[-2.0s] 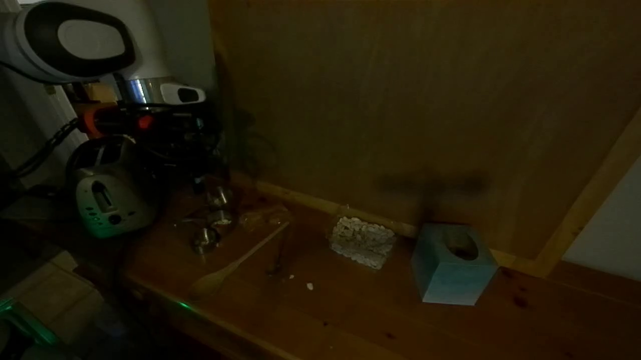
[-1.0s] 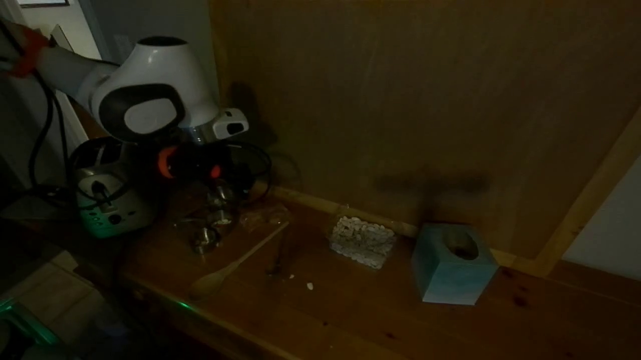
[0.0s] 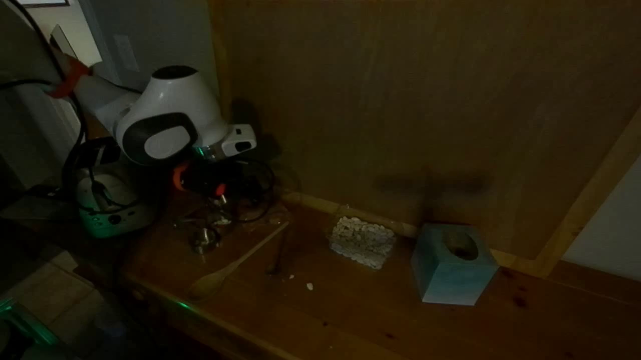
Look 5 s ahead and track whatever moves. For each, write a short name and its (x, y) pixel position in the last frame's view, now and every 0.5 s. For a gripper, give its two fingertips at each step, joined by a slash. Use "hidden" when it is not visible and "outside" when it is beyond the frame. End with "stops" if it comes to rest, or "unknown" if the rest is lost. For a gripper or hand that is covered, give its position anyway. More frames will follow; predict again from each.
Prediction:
clear plastic container: (264, 219) (264, 219) (264, 219) (264, 219) (264, 219) (265, 219) (266, 219) (269, 219) (275, 218) stops
gripper: (257, 205)/(231, 196) (260, 210)/(237, 200) (262, 213)/(250, 207) (267, 215)/(252, 207) (267, 217)/(253, 210) (263, 215)/(260, 214) (264, 215)/(262, 214) (272, 215)/(258, 208) (277, 222)/(256, 211) (278, 221)/(259, 211) (276, 221)/(262, 213)

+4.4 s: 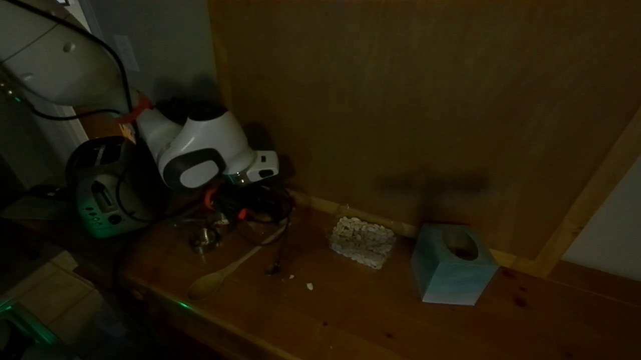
clear plastic container: (278, 217) (278, 217) (278, 217) (278, 217) (278, 217) (278, 216) (278, 213) (273, 208) (268, 203) (262, 198) (248, 191)
gripper: (277, 221)/(260, 212) (277, 221)/(261, 212) (274, 218)/(268, 215) (274, 217)/(269, 214) (278, 219)/(262, 211) (276, 217)/(268, 213) (274, 212)/(272, 212) (266, 197)/(265, 196) (266, 189)/(265, 188) (258, 189)/(257, 188) (247, 181)/(246, 180)

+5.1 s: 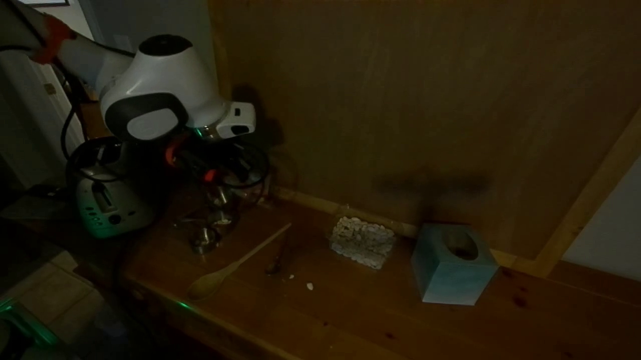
clear plastic container: (246, 190) (230, 185) (216, 182) (207, 178) (203, 175) (204, 176) (206, 180) (209, 182) (212, 183) stops
gripper: (245, 180)/(244, 179) (230, 177)/(229, 177) (214, 177)/(213, 176) (199, 171)/(198, 171) (188, 166)/(187, 165) (188, 165)/(187, 164) (191, 168)/(189, 167) (196, 168)/(195, 168) stops

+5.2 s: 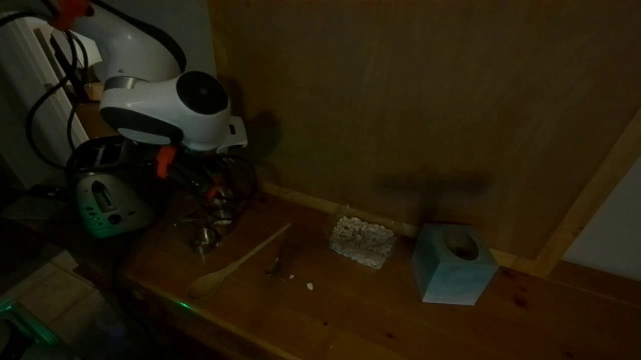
clear plastic container: (217, 185) (218, 186) (218, 186) (218, 185) (219, 178) (230, 175) (246, 182) (253, 198) (260, 212) (259, 217) (258, 210)
gripper: (202, 167)/(200, 167) (199, 168)/(198, 168) (196, 168)/(195, 168) (196, 168)/(194, 167) (194, 162)/(193, 161) (216, 165)/(214, 165) (239, 171)/(238, 171) (256, 190)/(255, 190) (257, 208)/(256, 208) (261, 207)/(251, 207) (270, 196)/(247, 194)

